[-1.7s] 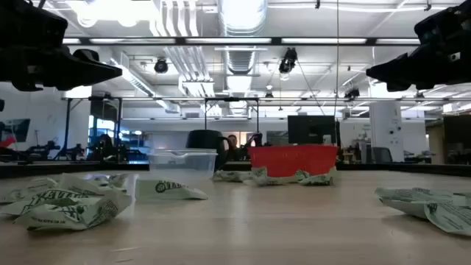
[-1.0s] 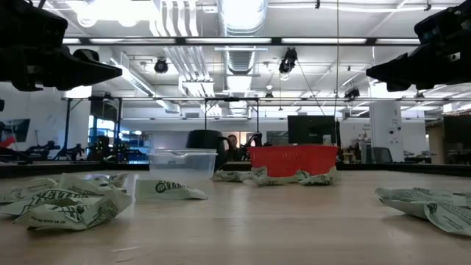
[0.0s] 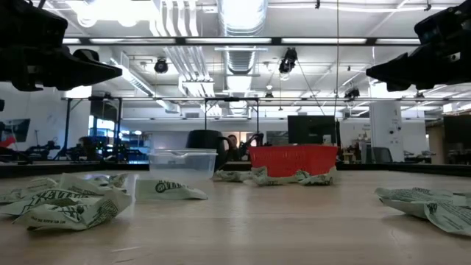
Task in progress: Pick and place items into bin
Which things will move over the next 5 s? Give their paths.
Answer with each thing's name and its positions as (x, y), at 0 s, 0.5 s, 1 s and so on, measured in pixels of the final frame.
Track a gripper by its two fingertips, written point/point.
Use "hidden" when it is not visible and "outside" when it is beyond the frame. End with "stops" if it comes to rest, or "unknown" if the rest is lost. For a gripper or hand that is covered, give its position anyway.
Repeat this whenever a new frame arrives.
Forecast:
robot's left gripper: (120, 85)/(114, 86) (120, 84)/(114, 86) (120, 84)/(114, 86) (121, 34)/(116, 29) (128, 52)/(125, 48) (123, 94)/(114, 94) (113, 133)/(103, 138) (107, 156)/(97, 161) (105, 172)/(95, 176) (105, 182)/(95, 186) (97, 185)/(96, 185)
robot's right gripper: (370, 72)/(366, 73) (370, 72)/(366, 73) (369, 58)/(365, 60) (374, 16)/(371, 19) (375, 32)/(370, 36) (382, 28)/(375, 33) (367, 28)/(361, 33) (344, 31)/(337, 36) outside/(327, 3) (339, 2)/(329, 10) (339, 2)/(329, 10)

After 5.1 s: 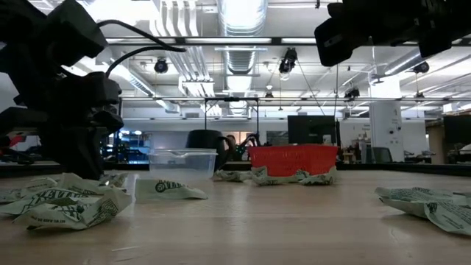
small crumpled paper wrapper: (99, 180) (135, 135) (170, 120) (175, 152) (175, 172) stops
robot's left gripper: (98, 183)/(97, 183) (141, 132)/(141, 132) (171, 123)/(171, 123) (181, 143)/(180, 146) (171, 124)/(169, 130) (156, 76)/(152, 79) (145, 78)/(140, 81) (148, 85)/(142, 89) stops
robot's right gripper: (339, 2)/(329, 10) (333, 5)/(324, 13) (325, 14)/(317, 21) (328, 12)/(320, 19) (323, 65)/(317, 69) (312, 124)/(307, 124) (312, 143)/(308, 142) (335, 167)/(331, 164) (337, 179)/(332, 173) (332, 178)/(330, 176) (329, 173)/(329, 173)

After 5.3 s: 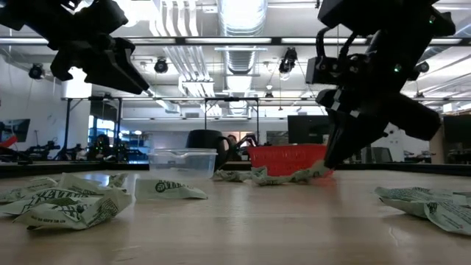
crumpled printed paper wrapper: (311, 173) (314, 176) (314, 176) (312, 174) (309, 159) (303, 142) (293, 125) (295, 147) hidden hidden hidden
robot's left gripper: (147, 88)/(142, 91) (147, 88)/(142, 92) (146, 91)/(140, 95) (145, 92)/(140, 95) (145, 92)/(140, 96) (145, 92)/(140, 96) (149, 93)/(144, 97) (152, 103)/(146, 108) (132, 120)/(122, 122) (127, 154)/(116, 158) (127, 167)/(114, 171)
robot's right gripper: (327, 165)/(327, 165) (325, 144)/(325, 144) (326, 167)/(320, 161) (324, 182)/(319, 175) (320, 176)/(320, 176) (309, 131)/(309, 131) (297, 126)/(297, 126) (299, 140)/(299, 138) (300, 121)/(301, 116) (309, 81)/(308, 80) (310, 81)/(309, 80)

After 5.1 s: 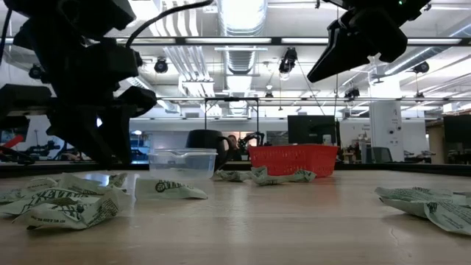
small printed paper wrapper: (117, 181) (117, 181) (118, 180) (112, 181) (118, 172) (166, 124) (183, 123) (181, 146) (178, 163) stops
folded pale paper wrapper: (81, 185) (81, 185) (81, 185) (74, 185) (69, 185) stops
robot's left gripper: (127, 164)/(114, 168) (127, 171)/(113, 175) (126, 182)/(111, 188) (104, 188)/(95, 190) (122, 173)/(122, 173) (172, 114)/(172, 114) (184, 124)/(184, 124) (184, 127)/(184, 127) (185, 122)/(181, 128) (155, 101)/(151, 105) (134, 82)/(129, 85)
robot's right gripper: (310, 81)/(309, 80) (310, 81)/(309, 80) (311, 82)/(310, 81) (311, 82)/(310, 81) (311, 82)/(310, 81) (310, 82)/(309, 81) (309, 81)/(309, 80) (310, 82)/(309, 81) (310, 80)/(308, 80) (282, 124)/(278, 122) (264, 156)/(261, 151)

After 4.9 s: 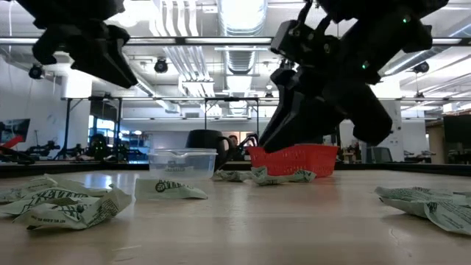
long crumpled paper wrapper: (277, 180) (277, 180) (277, 180) (276, 179) (276, 179) (277, 178) (285, 156) (293, 144) (300, 146) hidden hidden
robot's left gripper: (136, 83)/(131, 85) (132, 82)/(128, 84) (132, 82)/(128, 84) (132, 82)/(128, 84) (132, 83)/(127, 85) (132, 83)/(128, 85) (132, 83)/(128, 85) (132, 84)/(127, 86) (134, 83)/(129, 85) (134, 83)/(130, 85) (126, 92)/(120, 93)
robot's right gripper: (264, 152)/(261, 147) (270, 163)/(265, 155) (270, 167)/(265, 159) (265, 181)/(261, 173) (267, 188)/(264, 182) (267, 185)/(266, 185) (271, 158)/(271, 158) (285, 131)/(285, 131) (298, 144)/(298, 144) (299, 148)/(300, 143) (307, 117)/(309, 113)

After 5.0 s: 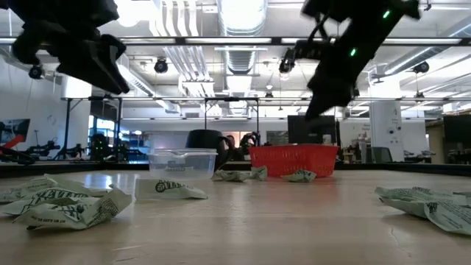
flat crumpled paper wrapper: (43, 183) (43, 183) (43, 183) (43, 183) (43, 183) (46, 181) (98, 128) (145, 106) (172, 118) (179, 128) (181, 138)
robot's left gripper: (126, 92)/(120, 93) (94, 121)/(81, 124) (55, 169)/(37, 172) (64, 171)/(48, 175) (69, 186)/(52, 192) (61, 188)/(59, 188) (113, 131)/(113, 131) (165, 98)/(165, 98) (181, 121)/(181, 121) (190, 135)/(190, 135) (190, 143)/(190, 143)
robot's right gripper: (307, 117)/(309, 113) (317, 83)/(317, 81) (319, 83)/(319, 82) (319, 83)/(319, 82) (317, 81)/(318, 81) (317, 81)/(317, 80) (317, 81)/(317, 80) (310, 75)/(311, 74) (312, 78)/(312, 78) stops

